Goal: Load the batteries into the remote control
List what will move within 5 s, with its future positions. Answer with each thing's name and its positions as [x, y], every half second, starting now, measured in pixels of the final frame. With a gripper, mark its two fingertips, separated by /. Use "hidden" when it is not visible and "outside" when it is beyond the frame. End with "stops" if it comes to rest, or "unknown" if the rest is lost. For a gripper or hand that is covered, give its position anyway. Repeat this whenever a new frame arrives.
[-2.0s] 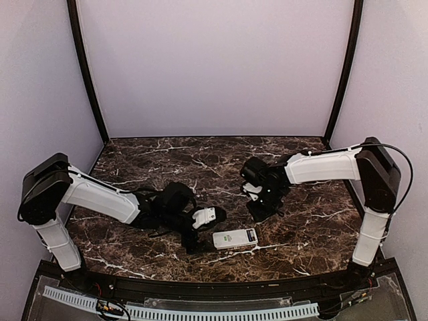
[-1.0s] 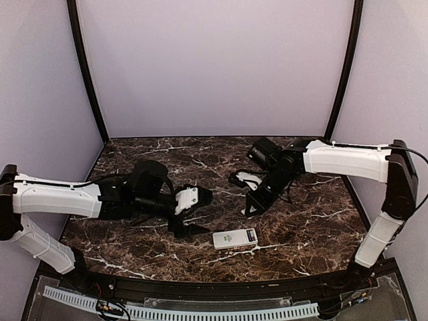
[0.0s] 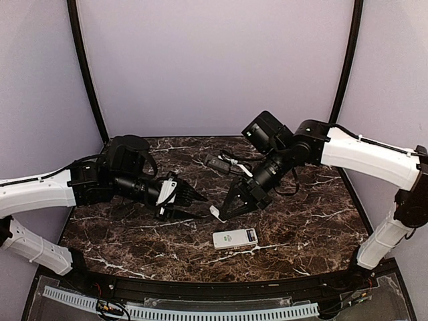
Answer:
white battery cover: [217, 214] [214, 214] [215, 213] [218, 179] [215, 164] [215, 163] [213, 163] [214, 165] [231, 183] [247, 199] [261, 213]
robot's left gripper: [207, 201]/[203, 218] [213, 207]/[210, 217] [212, 214]/[212, 215] [216, 184]/[216, 185] [215, 169]/[215, 170] [214, 169]/[214, 169] [213, 168]/[213, 168] [206, 160]/[208, 172] [197, 160]/[204, 183] [202, 197]/[208, 219] [202, 198]/[208, 220]
robot's right gripper: [220, 219]/[220, 219] [217, 218]/[217, 218] [215, 216]/[215, 214] [227, 181]/[228, 168] [222, 169]/[222, 163] [218, 168]/[218, 166] [216, 168]/[216, 167] [214, 168]/[214, 168] [228, 174]/[228, 175] [258, 215]/[259, 216] [264, 218]/[265, 219]

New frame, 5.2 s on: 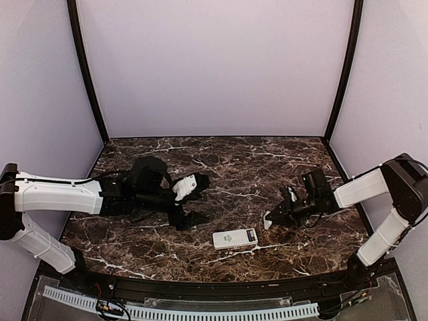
white battery cover: [267, 220] [275, 220] [282, 221] [280, 214] [256, 189] [235, 166] [231, 151] [226, 149] [225, 150] [217, 149] [216, 148]
robot's left gripper: [202, 198]/[208, 220] [201, 197]/[208, 220] [201, 197]/[207, 220] [200, 196]/[206, 219] [198, 195]/[204, 219] [204, 177]/[205, 198] [217, 151]/[214, 162] [224, 153]/[221, 159] [223, 154]/[223, 154] [216, 152]/[216, 152] [215, 151]/[215, 151]
robot's right gripper: [267, 218]/[268, 220] [274, 217]/[279, 222] [280, 216]/[289, 223] [281, 212]/[284, 215] [263, 200]/[264, 201] [238, 168]/[238, 168] [237, 156]/[236, 156] [231, 155]/[230, 154] [233, 160]/[222, 152] [260, 146]/[265, 99] [227, 167]/[226, 122]

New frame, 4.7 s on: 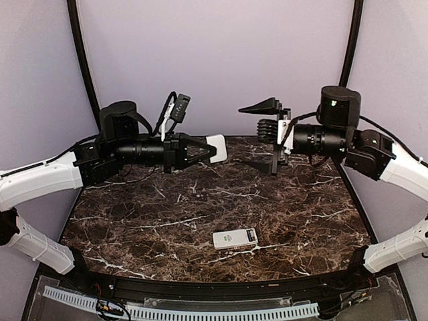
white battery cover: [217, 148] [216, 148] [217, 149] [217, 150] [217, 151] [217, 151] [217, 151] [217, 151] [218, 150] [233, 180] [250, 194]
robot's left gripper: [215, 151]/[215, 151] [215, 150]/[215, 150] [215, 151]/[215, 151] [216, 152]/[216, 152] [216, 152]/[216, 152] [216, 153]/[216, 153] [215, 152]/[216, 153] [215, 152]/[215, 152] [214, 150]/[216, 154] [194, 147]/[201, 164] [211, 215]/[213, 241]
robot's right gripper: [236, 160]/[239, 112] [224, 167]/[222, 125] [218, 165]/[216, 132] [216, 166]/[214, 133] [215, 164]/[213, 137] [215, 164]/[213, 139] [215, 164]/[213, 139] [215, 164]/[213, 139] [216, 162]/[214, 138] [232, 190]/[230, 170] [261, 214]/[259, 199]

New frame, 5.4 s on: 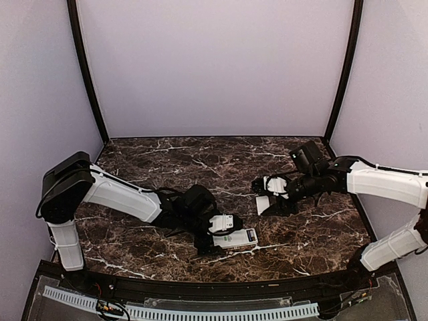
white remote control: [235, 239] [230, 240] [219, 235] [210, 232] stops
white battery cover: [263, 205] [263, 208] [257, 213] [247, 218] [237, 216] [231, 218] [230, 224] [229, 228] [228, 229] stops
robot's left gripper: [223, 226]/[224, 253] [225, 232]/[225, 247] [210, 230]/[210, 246] [197, 222]/[195, 243] [184, 209]/[189, 235] [176, 215]/[192, 224] [176, 218]/[192, 226] [176, 220]/[192, 228] stops
robot's right gripper: [262, 213]/[261, 198] [264, 216]/[263, 200] [257, 224]/[254, 209] [248, 225]/[245, 211] [233, 220]/[232, 208] [230, 225]/[230, 214] [228, 232]/[228, 221] [227, 235]/[227, 223] stops

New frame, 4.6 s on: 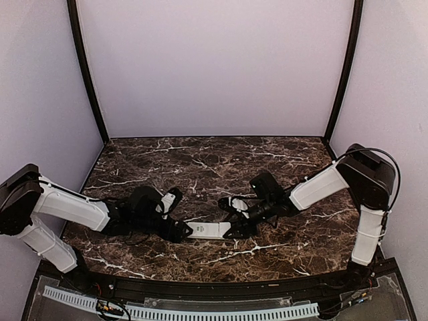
robot's left gripper: [175, 222]/[192, 231] [175, 222]/[192, 231] [176, 223]/[192, 232] [176, 222]/[193, 231] [175, 211]/[190, 218] [168, 221]/[181, 225] [168, 222]/[182, 227] [168, 222]/[182, 226] [169, 222]/[183, 227] [169, 222]/[183, 227] [171, 225]/[177, 227]
robot's right gripper: [224, 236]/[224, 225] [225, 237]/[224, 224] [224, 240]/[224, 219] [224, 226]/[225, 202] [238, 139]/[253, 131] [233, 210]/[245, 210] [225, 224]/[236, 226] [224, 226]/[231, 227] [223, 226]/[230, 227] [224, 225]/[231, 226] [236, 217]/[236, 217]

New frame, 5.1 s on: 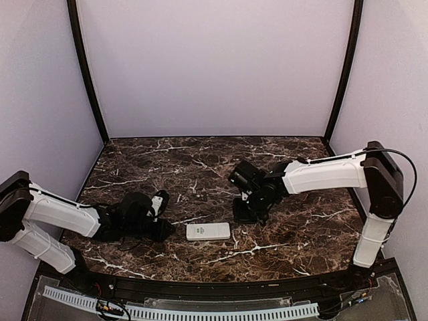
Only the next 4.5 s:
white remote control: [208, 231] [208, 231] [205, 231] [205, 231] [205, 231] [205, 231] [203, 230] [201, 217] [199, 201] [197, 184]
white battery cover: [224, 230] [224, 230] [221, 231] [221, 231] [221, 231] [221, 231] [219, 230] [212, 213] [203, 191] [195, 169]
robot's left gripper: [171, 228]/[175, 229] [178, 231]/[178, 231] [184, 229]/[184, 229] [179, 229]/[179, 230] [150, 196]/[170, 201] [137, 191]/[158, 195] [138, 193]/[158, 197] [138, 192]/[158, 196] [157, 201]/[177, 206] [182, 195]/[198, 196]
robot's right gripper: [240, 222]/[240, 222] [242, 230]/[242, 230] [228, 232]/[228, 232] [238, 230]/[240, 230] [201, 225]/[211, 207] [197, 242]/[200, 221] [198, 238]/[200, 225] [196, 232]/[200, 220] [197, 190]/[209, 187] [190, 177]/[203, 177]

